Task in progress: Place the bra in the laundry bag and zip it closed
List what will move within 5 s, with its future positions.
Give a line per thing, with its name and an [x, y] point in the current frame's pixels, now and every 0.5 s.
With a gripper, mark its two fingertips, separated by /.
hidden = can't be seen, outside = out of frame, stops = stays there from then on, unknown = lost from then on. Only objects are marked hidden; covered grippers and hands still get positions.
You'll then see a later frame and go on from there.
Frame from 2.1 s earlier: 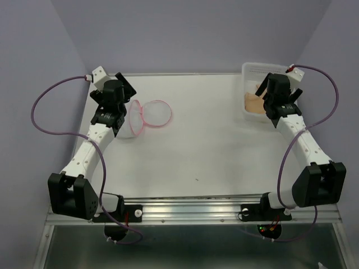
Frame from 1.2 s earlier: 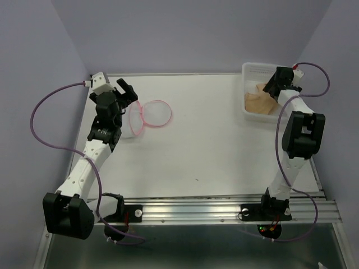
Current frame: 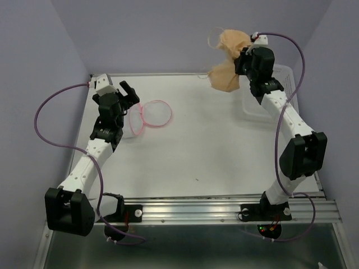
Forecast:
beige bra: [229, 62] [206, 125] [206, 125] [206, 125] [206, 126] [208, 129] [213, 132] [219, 131] [216, 130] [207, 129] [208, 128]
robot's left gripper: [115, 97]/[133, 89] [119, 99]/[136, 91] [154, 91]/[171, 89] [182, 94]/[197, 95] [200, 103]/[213, 105] [198, 109]/[212, 109] [189, 113]/[204, 112] [190, 110]/[205, 112] [196, 107]/[210, 112] [190, 111]/[201, 115] [188, 112]/[198, 115]
robot's right gripper: [237, 61]/[237, 61] [202, 121]/[215, 116] [217, 123]/[234, 122] [218, 140]/[232, 146] [216, 135]/[223, 139] [223, 137]/[224, 137] [231, 141]/[232, 141] [240, 134]/[241, 134] [237, 133]/[237, 133] [226, 124]/[226, 124] [226, 124]/[227, 123]

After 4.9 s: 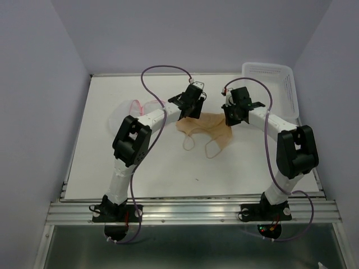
beige bra: [208, 128] [208, 128] [208, 128] [205, 126] [206, 126] [209, 126] [211, 124] [211, 122] [209, 119] [204, 117] [202, 124]
robot's left gripper: [187, 112]/[197, 114] [191, 114]/[198, 116] [194, 117]/[194, 117] [184, 107]/[184, 107] [175, 108]/[191, 105] [179, 110]/[194, 109] [180, 113]/[194, 115] [184, 117]/[192, 118] [190, 122]/[190, 122] [189, 113]/[189, 113] [193, 119]/[193, 119]
robot's right gripper: [226, 124]/[227, 123] [226, 124]/[227, 123] [227, 124]/[227, 124] [227, 125]/[228, 125] [227, 125]/[229, 124] [231, 124]/[232, 124] [232, 118]/[233, 118] [230, 113]/[231, 112] [226, 112]/[228, 112] [220, 107]/[221, 107] [203, 115]/[205, 115]

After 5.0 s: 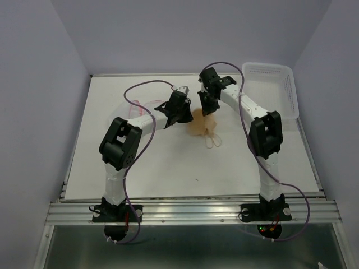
robot's left gripper: [193, 119]/[193, 119] [193, 119]/[193, 119] [192, 121]/[192, 121] [192, 122]/[192, 122] [192, 123]/[192, 123] [192, 123]/[192, 123] [193, 123]/[193, 123] [194, 122]/[194, 122] [194, 123]/[194, 123] [189, 125]/[198, 123] [183, 126]/[191, 123]
robot's right gripper: [203, 115]/[205, 115] [191, 116]/[200, 116] [191, 105]/[202, 104] [208, 118]/[219, 115] [202, 117]/[211, 114] [195, 113]/[203, 110] [196, 109]/[207, 106] [205, 126]/[215, 122] [202, 125]/[210, 123] [207, 122]/[207, 122] [205, 115]/[205, 115]

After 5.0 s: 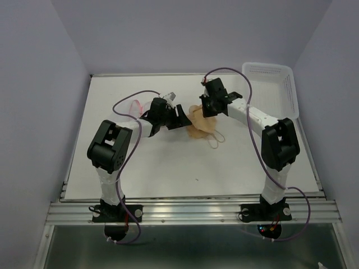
beige bra: [201, 122] [200, 123] [199, 125] [199, 125] [198, 125] [197, 124] stops
robot's left gripper: [183, 125]/[192, 123] [181, 124]/[190, 122] [179, 104]/[193, 106] [188, 105]/[199, 112] [190, 112]/[192, 114] [184, 113]/[184, 113] [181, 111]/[182, 110] [173, 114]/[187, 112] [145, 98]/[163, 94] [118, 111]/[136, 104] [127, 115]/[130, 115]
robot's right gripper: [205, 115]/[205, 115] [199, 123]/[202, 122] [197, 124]/[213, 121] [199, 139]/[214, 134] [200, 140]/[212, 135] [206, 139]/[206, 139] [206, 139]/[206, 139] [206, 139]/[210, 138] [203, 117]/[220, 114] [203, 113]/[221, 111] [206, 113]/[223, 113]

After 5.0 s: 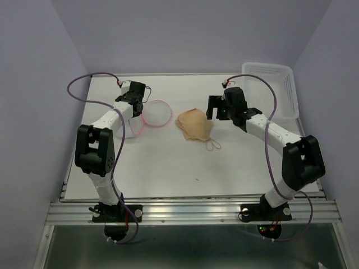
beige bra: [195, 125] [195, 125] [195, 125] [195, 127] [194, 132] [197, 124] [201, 102] [206, 101] [194, 116] [190, 122] [185, 118]
white mesh laundry bag with pink trim: [140, 117] [149, 114] [151, 115] [154, 114] [155, 115] [159, 114] [186, 119] [199, 126] [194, 122] [193, 120] [191, 119]
robot's left gripper: [126, 116]/[130, 115] [133, 101]/[133, 101] [137, 102]/[137, 102] [139, 102]/[139, 102] [140, 103]/[140, 103] [147, 101]/[147, 101] [171, 103]/[171, 103] [184, 112]/[184, 112] [181, 110]/[181, 110] [183, 108]/[183, 108] [187, 107]/[187, 107]
robot's right gripper: [207, 113]/[224, 113] [206, 114]/[222, 113] [200, 114]/[211, 110] [196, 121]/[204, 117] [198, 127]/[199, 127] [202, 116]/[202, 116] [207, 98]/[207, 98] [212, 96]/[212, 96] [198, 112]/[198, 112] [193, 121]/[193, 121] [184, 108]/[184, 108]

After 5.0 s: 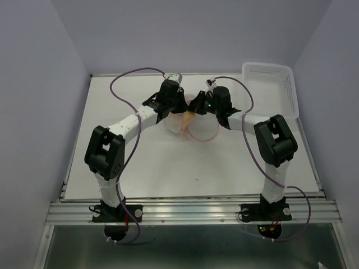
beige bra: [185, 118] [184, 118] [186, 118] [184, 117] [183, 116] [184, 113] [188, 104] [193, 107] [191, 111] stops
white mesh laundry bag with pink trim: [191, 119] [192, 119] [195, 118] [193, 118] [191, 118] [192, 113] [195, 100] [201, 96] [202, 102] [201, 103] [195, 108]
robot's left gripper: [188, 107]/[188, 107] [193, 109]/[193, 109] [193, 109]/[193, 109] [184, 104]/[184, 104] [184, 105]/[184, 105] [184, 105]/[184, 105] [180, 106]/[180, 106] [180, 108]/[180, 108] [178, 113]/[178, 113] [183, 107]/[183, 107] [186, 109]/[186, 109]
robot's right gripper: [183, 107]/[184, 107] [185, 107]/[185, 108] [187, 106]/[190, 109] [191, 107]/[204, 111] [212, 122]/[227, 127] [211, 126]/[218, 129] [218, 97]/[218, 97] [223, 81]/[223, 81] [230, 91]/[230, 91] [225, 85]/[225, 84] [198, 97]/[200, 95]

